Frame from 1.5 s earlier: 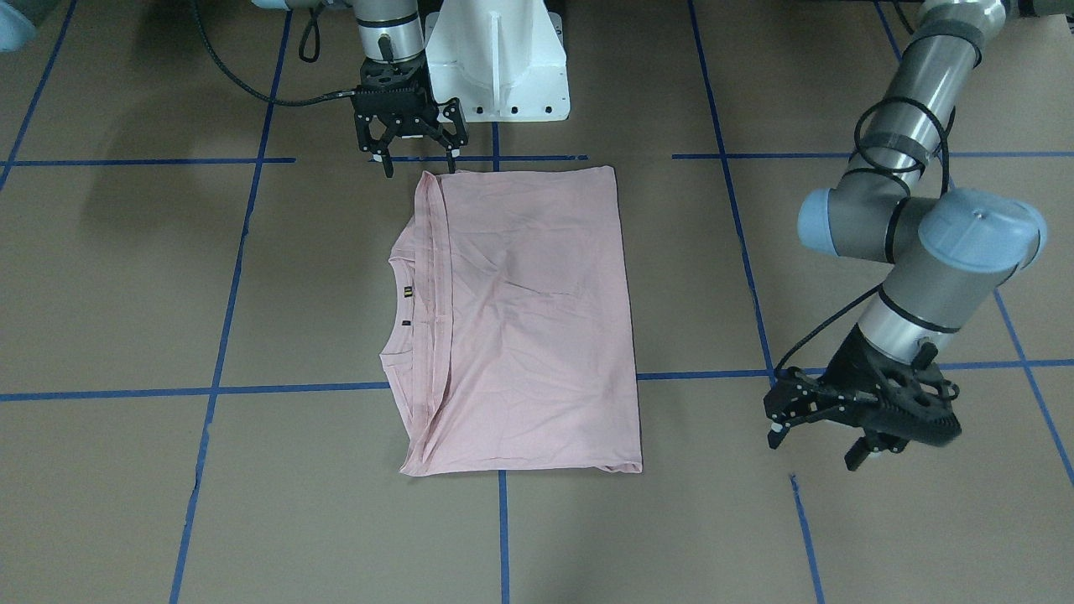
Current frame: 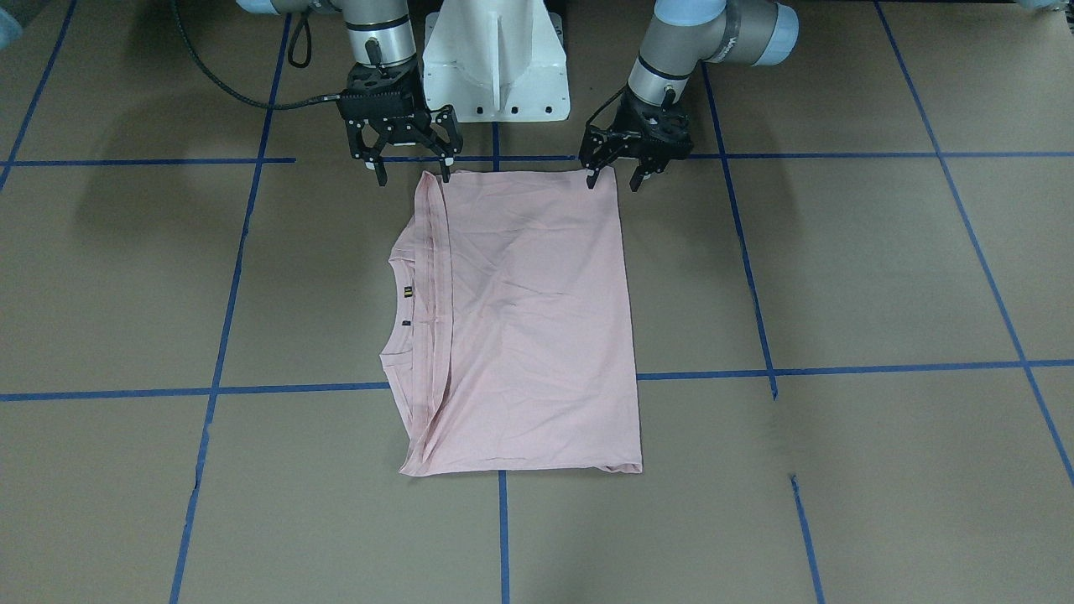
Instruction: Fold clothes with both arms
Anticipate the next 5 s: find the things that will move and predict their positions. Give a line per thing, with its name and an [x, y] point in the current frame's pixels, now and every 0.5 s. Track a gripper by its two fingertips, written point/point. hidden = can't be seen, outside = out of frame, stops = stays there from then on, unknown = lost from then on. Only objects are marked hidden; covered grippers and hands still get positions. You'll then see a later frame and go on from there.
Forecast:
robot's left gripper: [630, 191]/[588, 187] [618, 187]/[587, 184] [614, 185]/[587, 183] [608, 185]/[593, 184] [598, 183]/[598, 183] stops
robot's right gripper: [446, 182]/[388, 186] [445, 183]/[387, 187] [445, 183]/[387, 187] [445, 184]/[387, 187] [446, 195]/[390, 193] [456, 218]/[409, 213] [451, 221]/[413, 215] [449, 221]/[414, 215] [448, 224]/[413, 217] [448, 223]/[416, 217] [454, 215]/[418, 209]

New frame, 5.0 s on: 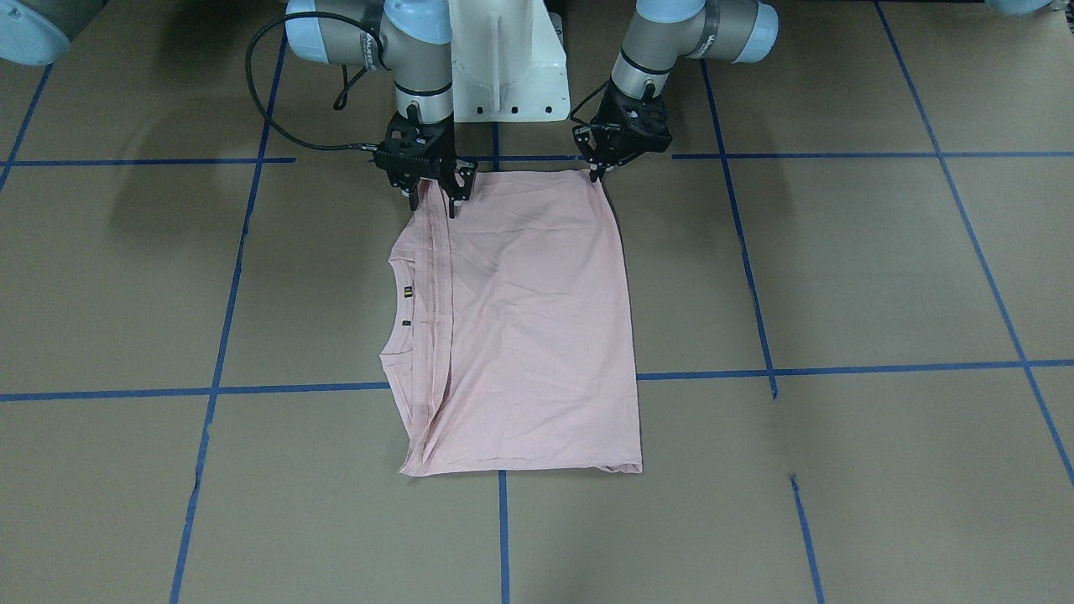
pink t-shirt: [515, 322] [515, 322] [514, 322] [513, 318] [510, 299] [508, 280] [507, 273] [508, 279] [508, 285] [507, 301] [506, 316]
robot's left gripper: [593, 182]/[592, 182] [594, 183]/[593, 183] [594, 183]/[593, 183] [594, 183]/[593, 183] [592, 182]/[592, 182] [583, 155]/[582, 155] [576, 81]/[576, 80] [579, 126]/[579, 126] [600, 222]/[600, 221] [668, 398]/[654, 397] [743, 422]/[682, 406]
robot's right gripper: [454, 216]/[418, 210] [461, 198]/[426, 193] [458, 196]/[426, 191] [450, 197]/[435, 194] [446, 196]/[443, 196] [448, 171]/[446, 170] [433, 118]/[430, 118] [437, 149]/[434, 148] [433, 249]/[430, 248] [443, 397]/[424, 394] [428, 434]/[356, 434]

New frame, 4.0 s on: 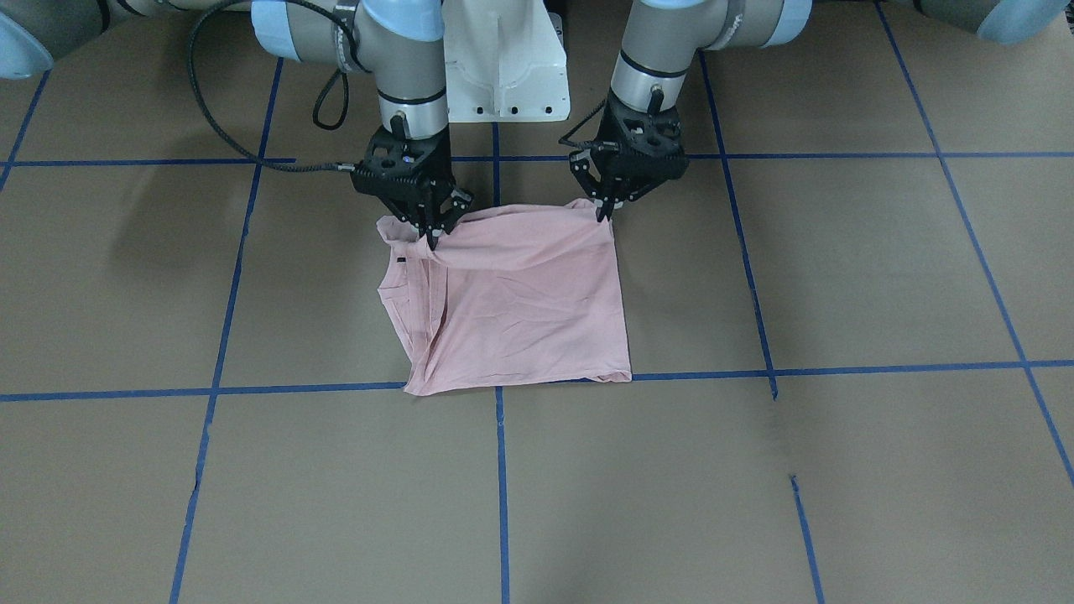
pink t-shirt: [508, 285] [507, 301] [506, 316] stops
robot's left gripper: [600, 222]/[600, 222] [669, 399]/[655, 398] [743, 422]/[682, 405] [861, 406]/[786, 378] outside/[1044, 339] outside outside outside outside outside outside
robot's right gripper: [433, 249]/[430, 249] [443, 398]/[424, 395] [428, 434]/[356, 434] [301, 427]/[224, 436] [48, 387]/outside outside outside outside outside outside outside

